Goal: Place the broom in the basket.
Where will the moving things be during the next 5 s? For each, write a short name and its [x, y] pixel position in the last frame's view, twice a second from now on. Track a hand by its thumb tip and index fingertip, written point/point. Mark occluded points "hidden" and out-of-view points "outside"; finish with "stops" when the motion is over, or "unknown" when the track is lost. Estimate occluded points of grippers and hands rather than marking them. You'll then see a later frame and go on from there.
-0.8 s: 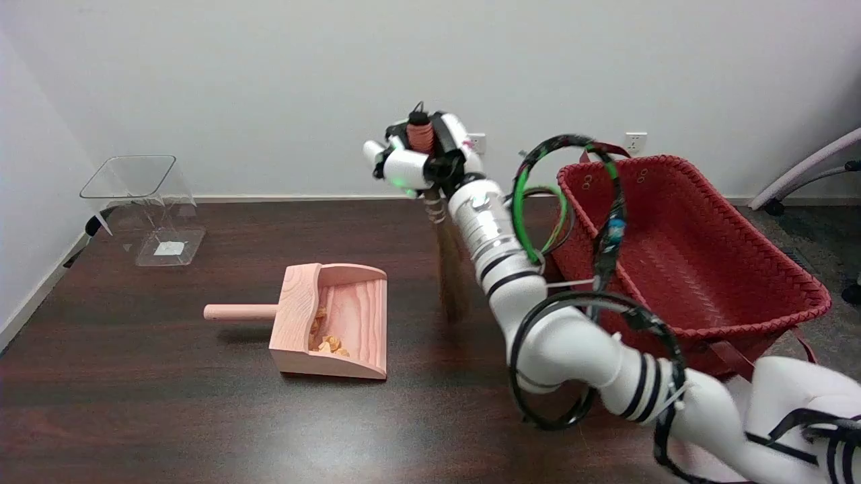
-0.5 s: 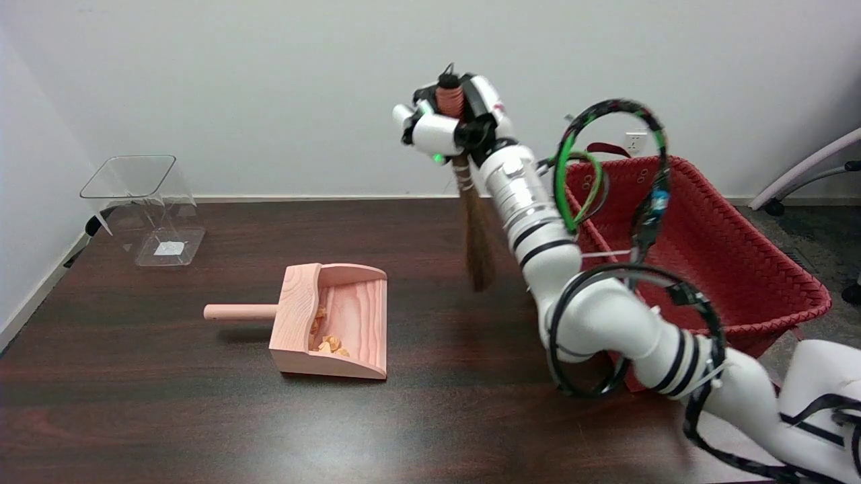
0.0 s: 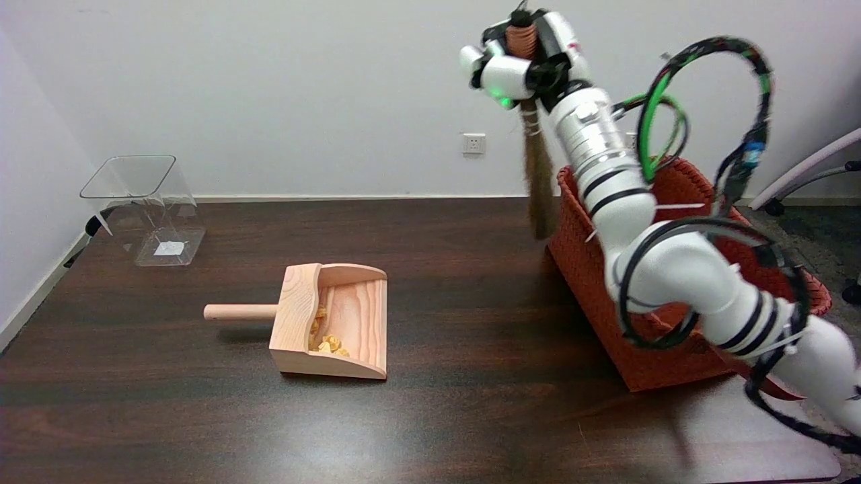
straw hand broom: [533, 129] [593, 124] [653, 119] [663, 157] [655, 200] [624, 212] [609, 220] [605, 237] stops
five-fingered robot hand: [465, 55]/[491, 43] [530, 53]/[552, 41] [594, 50]/[612, 38] [605, 90]/[622, 78] [599, 136]/[615, 124] [572, 159]/[587, 142] [555, 168]/[570, 155] [547, 175]/[556, 152] [568, 169]/[568, 111] [592, 131]/[599, 53] [605, 104]/[620, 17]

